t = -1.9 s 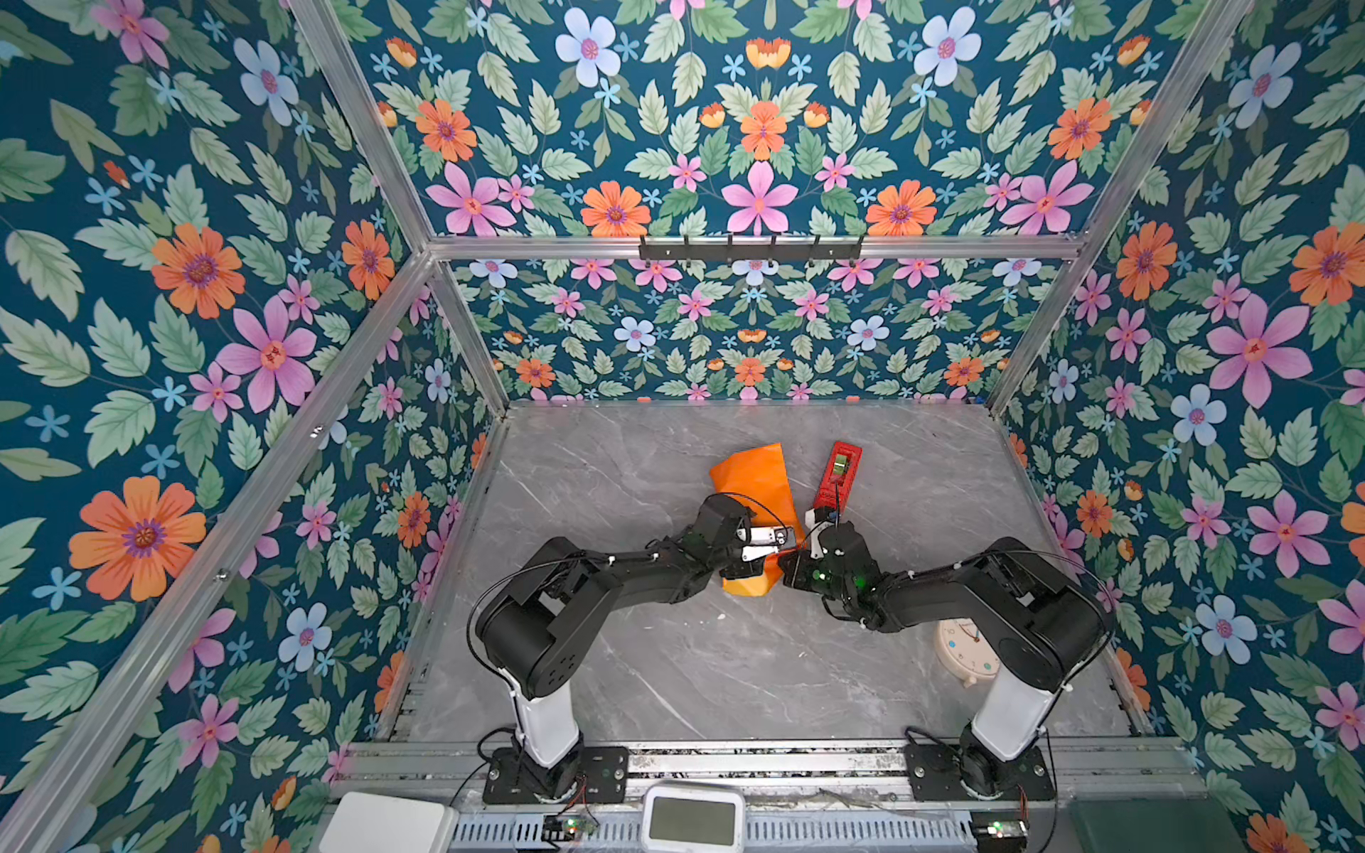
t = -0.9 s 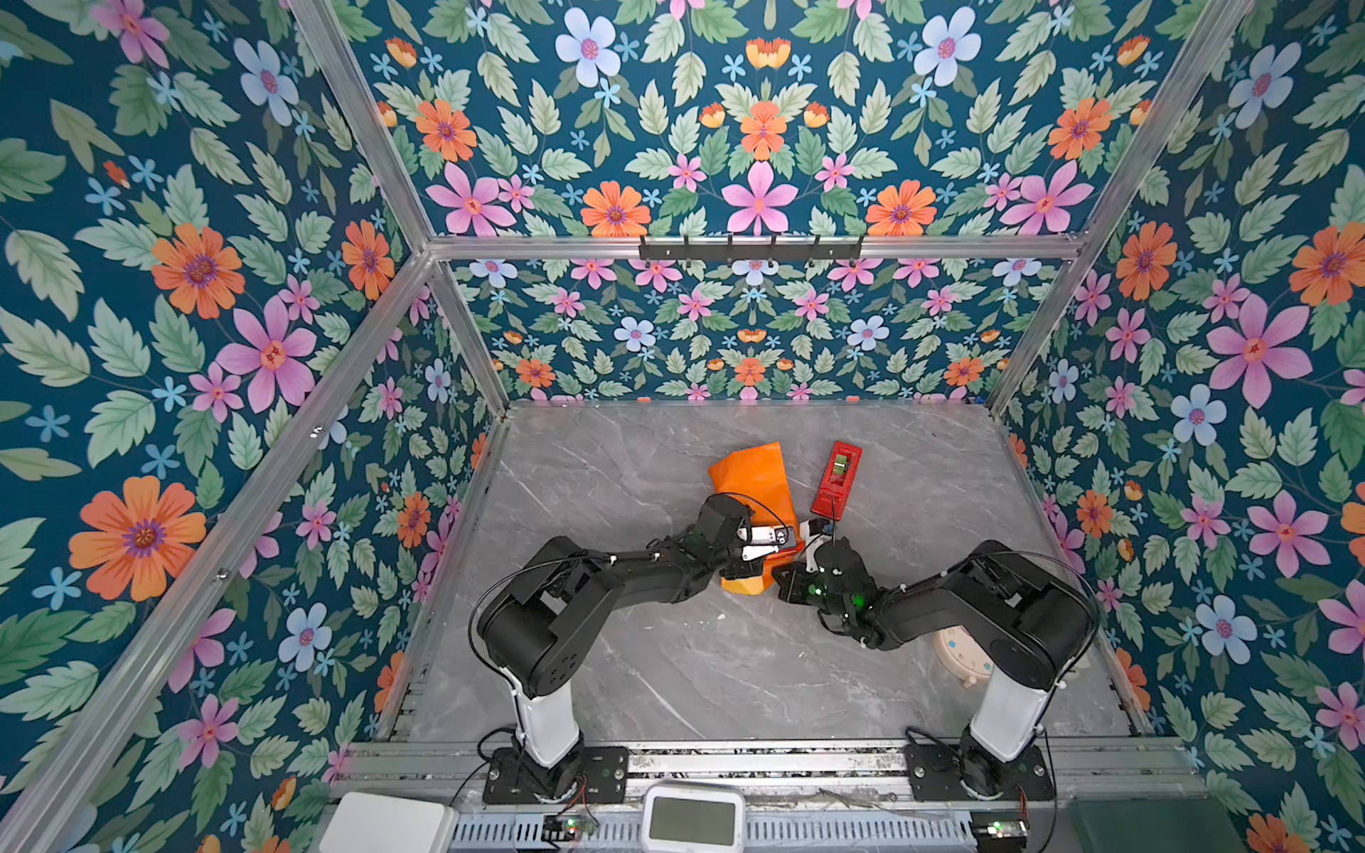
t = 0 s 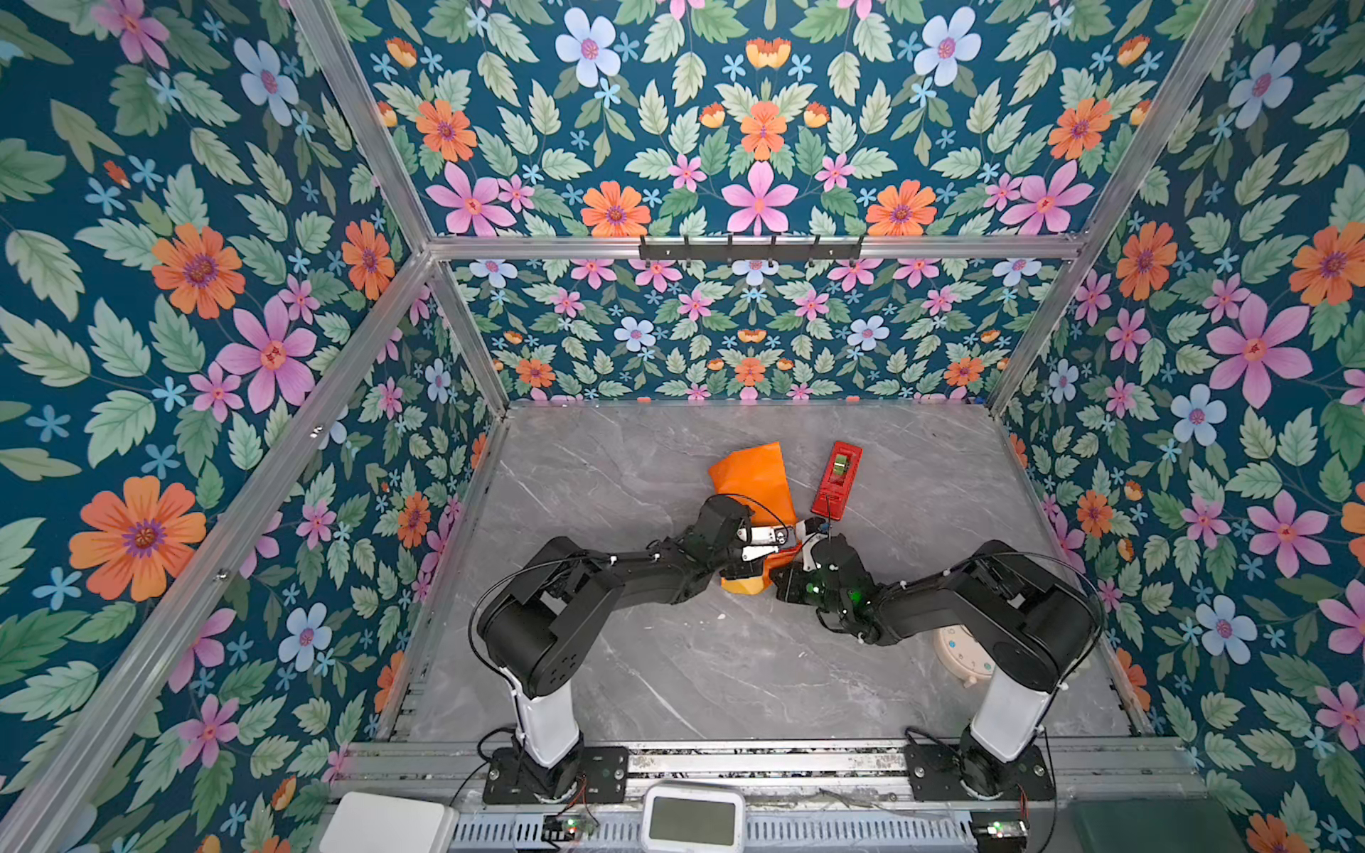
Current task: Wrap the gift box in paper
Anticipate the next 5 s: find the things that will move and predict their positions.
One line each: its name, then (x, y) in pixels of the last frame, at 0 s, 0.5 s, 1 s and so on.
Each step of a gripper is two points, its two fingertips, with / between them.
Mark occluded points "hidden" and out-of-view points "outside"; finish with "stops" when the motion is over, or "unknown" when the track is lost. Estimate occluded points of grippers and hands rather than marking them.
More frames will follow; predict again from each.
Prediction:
gift box in orange wrapping paper: (755, 516) (755, 516) (755, 516) (755, 516) (755, 516) (753, 518) (750, 522) (747, 525) (743, 541) stops
robot's left gripper: (750, 516)/(758, 556) (750, 516)/(759, 556) (750, 516)/(759, 556) (750, 516)/(759, 556) (751, 516)/(760, 556) (750, 517)/(763, 557) (735, 507)/(762, 546) (683, 513)/(722, 521) (689, 528)/(721, 528) (680, 596)/(695, 596) (704, 601)/(713, 602)
robot's right gripper: (771, 573)/(772, 573) (783, 561)/(783, 561) (780, 561)/(780, 561) (773, 556)/(774, 557) (772, 563)/(772, 563) (809, 567)/(809, 567) (801, 523)/(813, 527) (779, 529)/(794, 535) (778, 550)/(792, 555) (766, 541)/(782, 539) (758, 561)/(768, 560)

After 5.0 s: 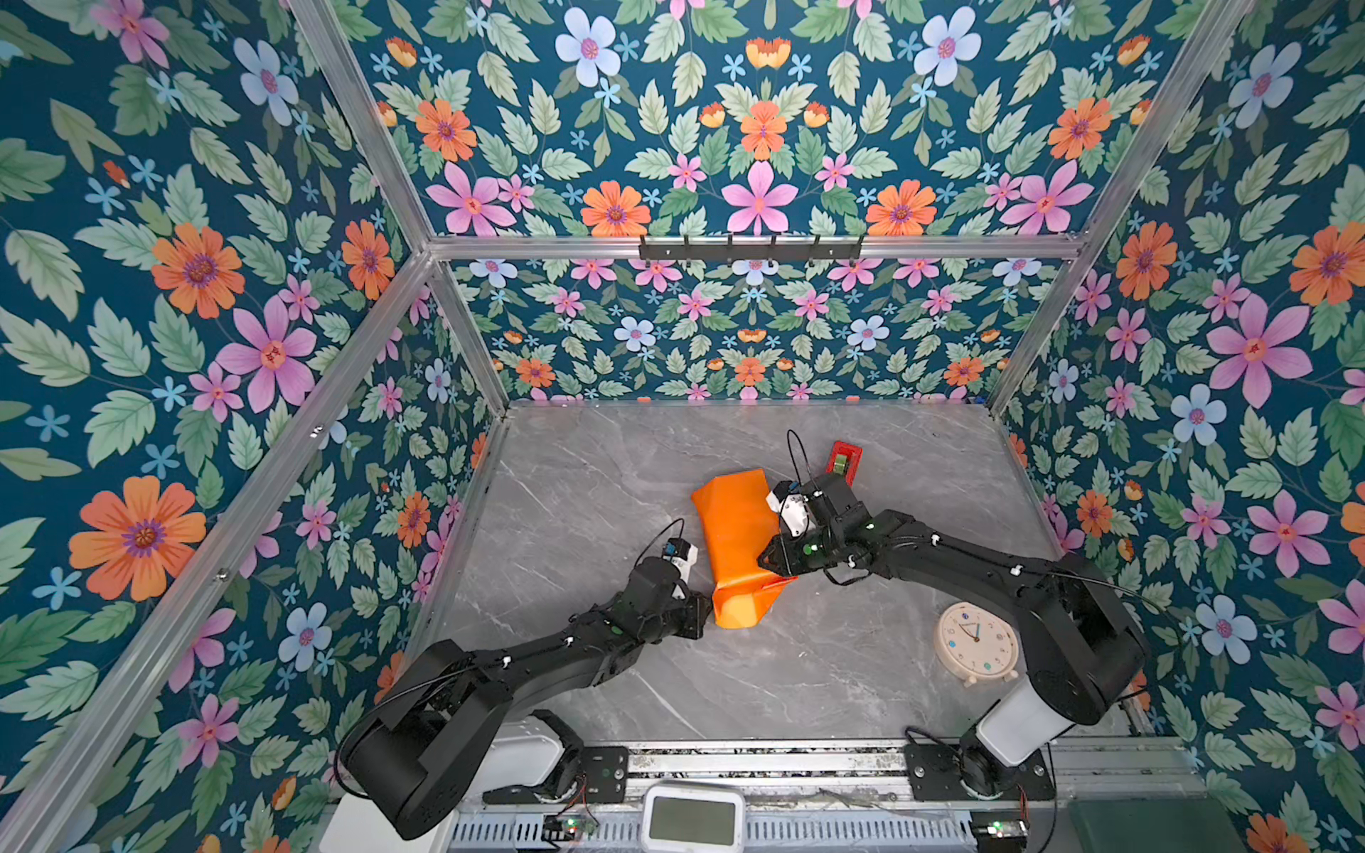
robot's left gripper: (704, 601)/(713, 602) (715, 605)/(722, 607) (729, 602)/(736, 604) (734, 598)/(741, 600) (736, 594)/(744, 597) (736, 595)/(743, 598) (732, 594)/(744, 600) (727, 599)/(734, 602) (726, 598)/(731, 601) (731, 608)/(735, 611) (749, 614)/(752, 617)

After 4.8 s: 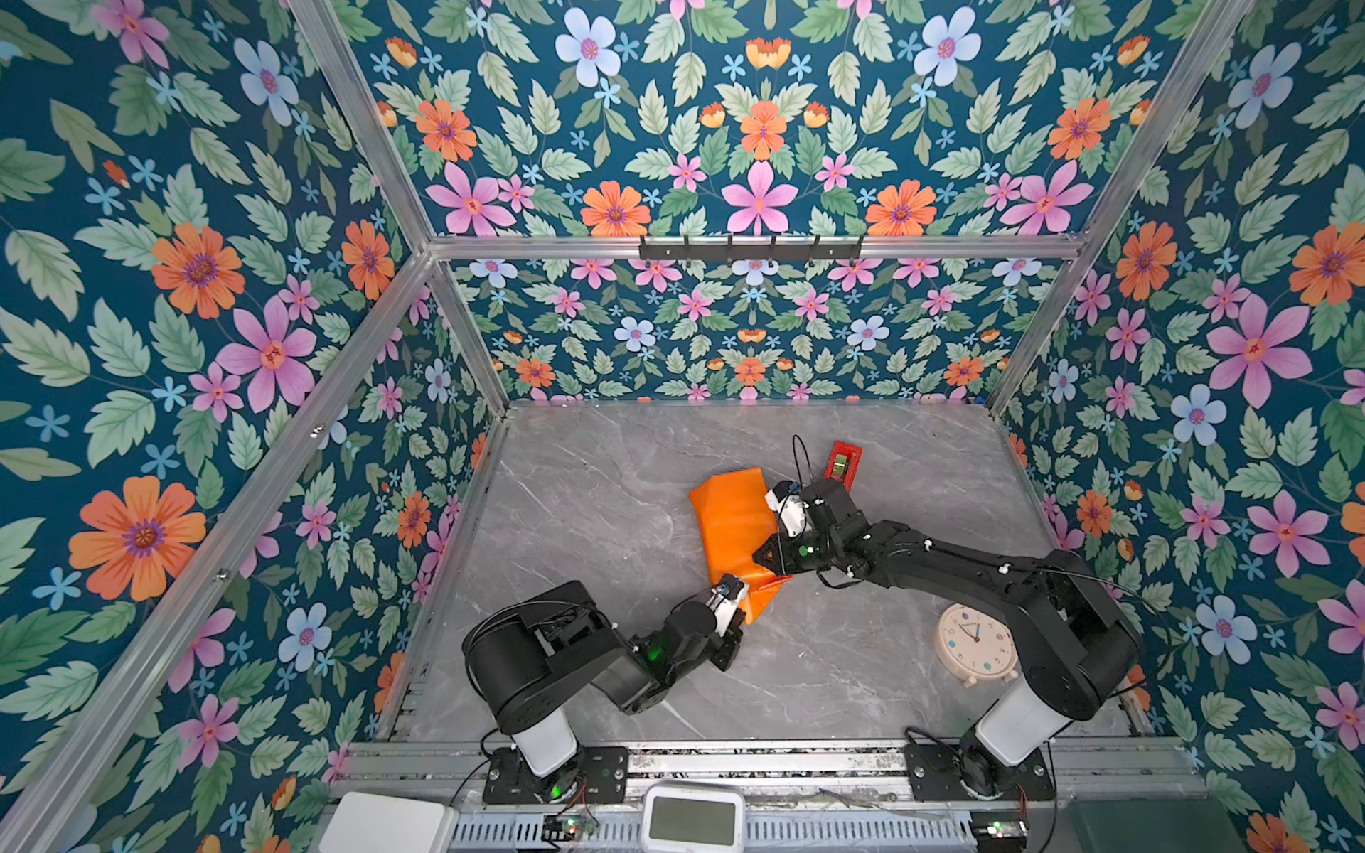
robot's left gripper: (739, 614)/(743, 617) (752, 604)/(763, 614) (704, 575)/(730, 584) (693, 554)/(721, 550) (708, 530)/(746, 556) (722, 542)/(736, 596) (720, 544)/(723, 593) stops
robot's right gripper: (756, 561)/(761, 560) (755, 558)/(762, 557) (787, 551)/(804, 551) (778, 568)/(794, 572) (795, 573)/(812, 576) (800, 602)/(823, 607) (772, 613)/(791, 619) (740, 608)/(751, 615) (741, 607)/(748, 613) (743, 609)/(753, 615) (741, 605)/(744, 607)

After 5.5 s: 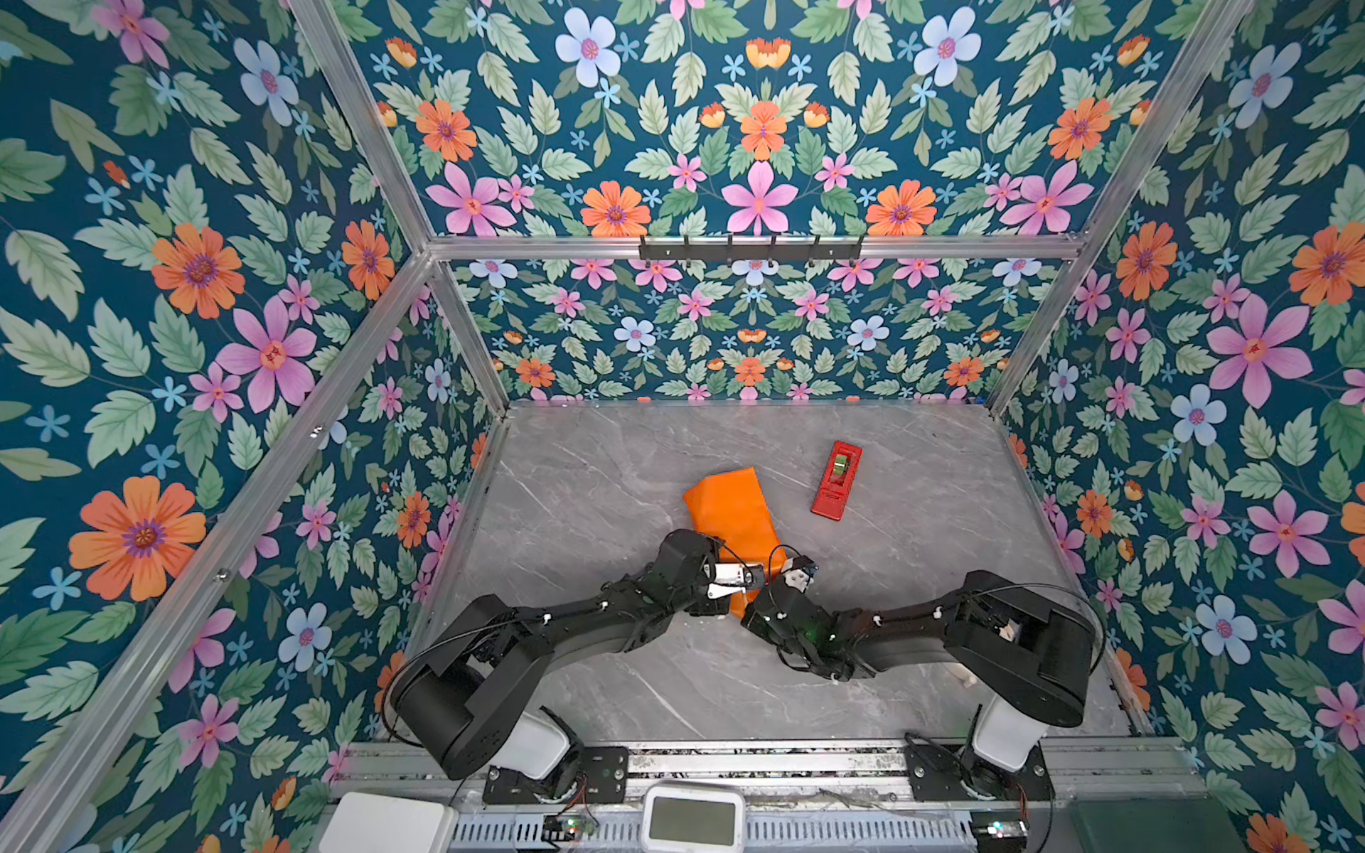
gift box in orange wrapping paper: (736, 537) (737, 539) (739, 540) (740, 542) (740, 542) (742, 540) (747, 537) (750, 536) (752, 535) (759, 537) (765, 539)
robot's left gripper: (722, 543)/(729, 587) (726, 561)/(736, 606) (737, 608)/(740, 636) (737, 607)/(738, 632) (739, 607)/(739, 622) (741, 610)/(741, 611) (746, 603)/(746, 603) (750, 601)/(750, 602) stops
robot's right gripper: (749, 608)/(749, 609) (755, 612)/(756, 613) (754, 606)/(755, 607) (752, 608)/(752, 609) (748, 607)/(748, 607) (750, 606)/(751, 606) (783, 594)/(792, 604) (790, 546)/(827, 560) (778, 563)/(812, 571) (775, 569)/(807, 577) (777, 578)/(813, 584)

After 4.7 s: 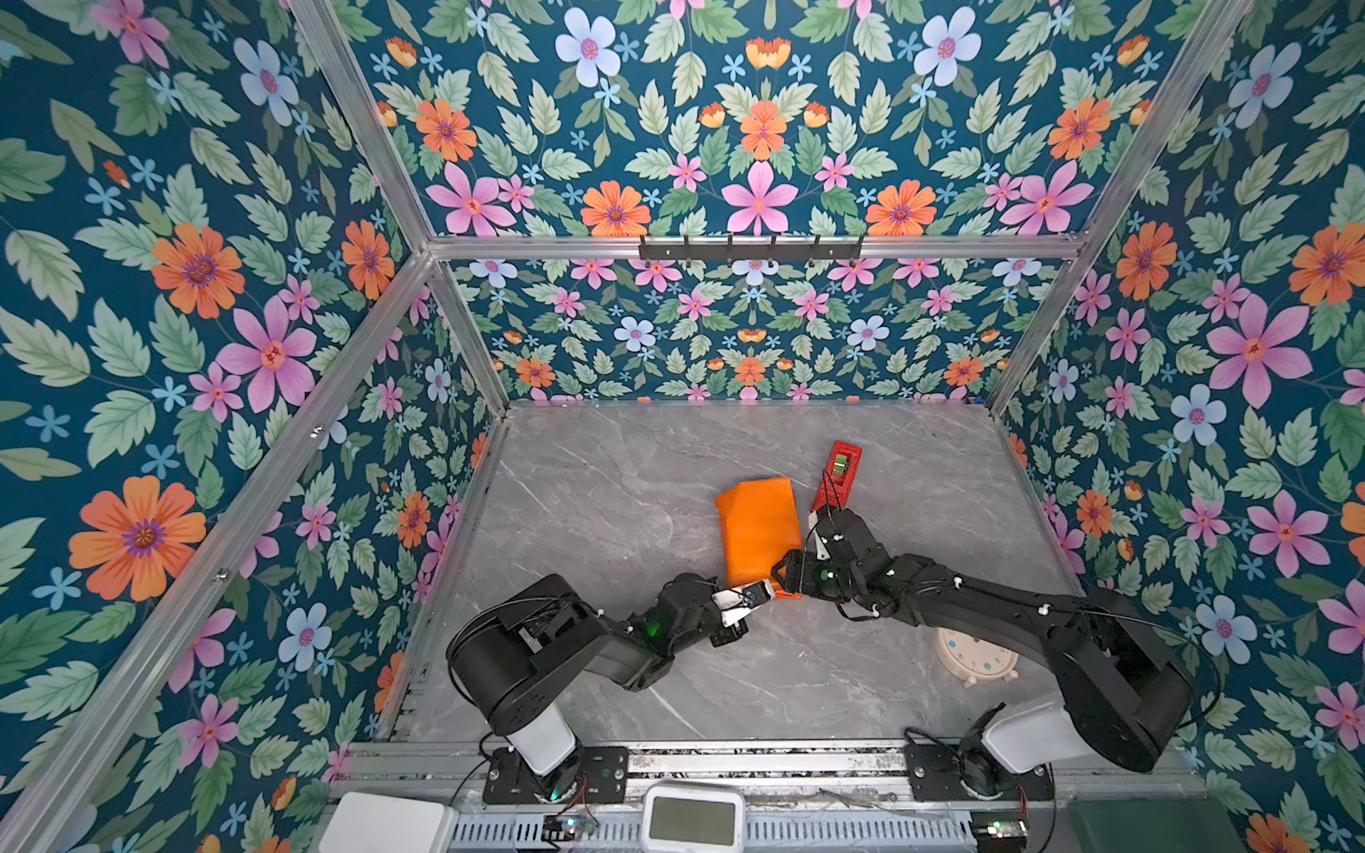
robot's left gripper: (754, 591)/(754, 592) (752, 595)/(752, 595) (752, 593)/(752, 594) (753, 592)/(754, 593) (758, 592)/(760, 598) (755, 585)/(764, 613) (734, 564)/(752, 616) (730, 547)/(747, 597) stops
robot's right gripper: (773, 573)/(804, 580) (783, 580)/(829, 581) (786, 626)/(824, 608) (775, 610)/(805, 588) (775, 599)/(799, 582) (775, 595)/(798, 581) stops

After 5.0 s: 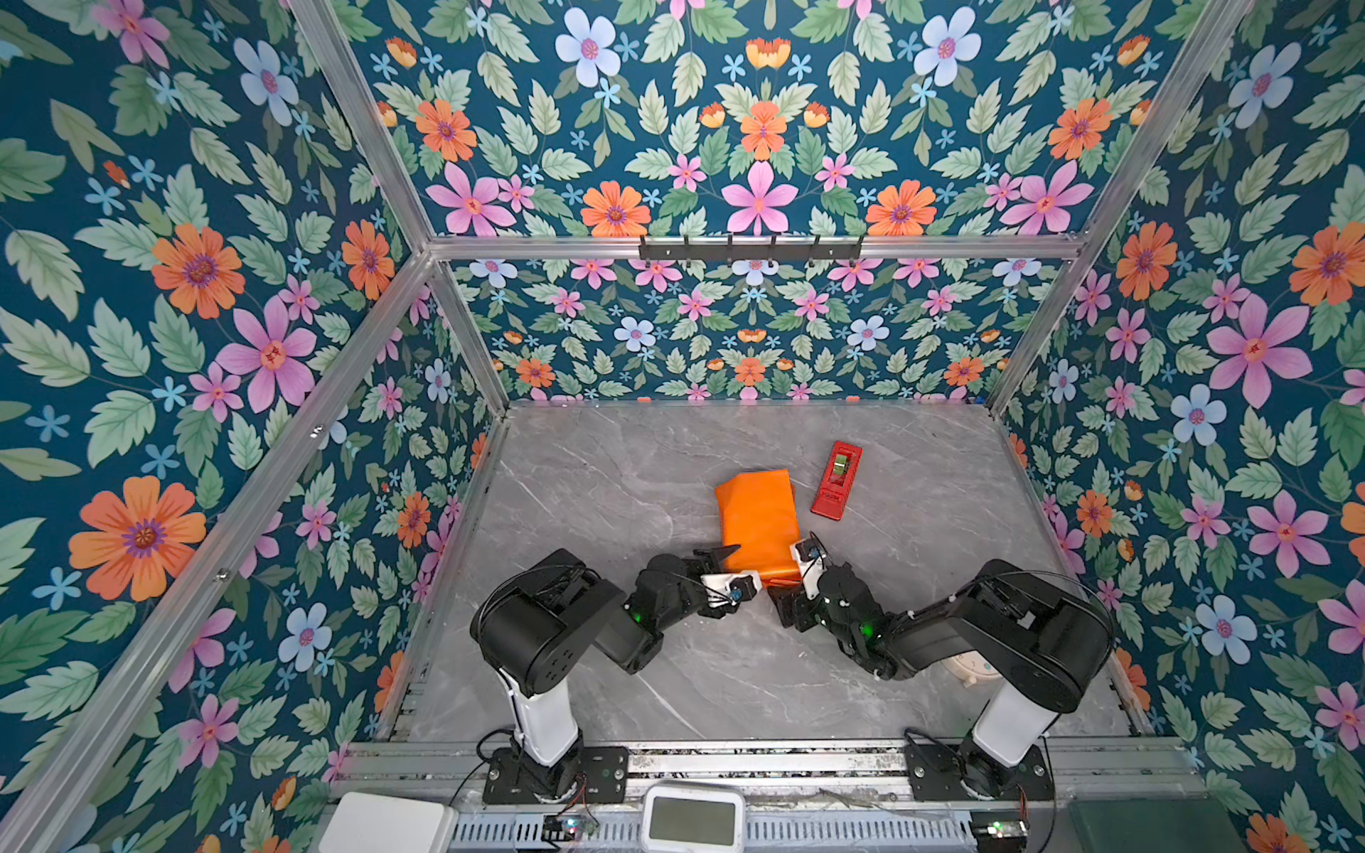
robot's right gripper: (770, 591)/(805, 573) (771, 587)/(804, 574) (780, 593)/(815, 582) (836, 515)/(867, 525) (842, 470)/(853, 483) (835, 476)/(845, 488) (830, 479)/(835, 487) (830, 481)/(831, 483) (833, 476)/(833, 477) (831, 467)/(831, 468) (821, 493)/(821, 494)

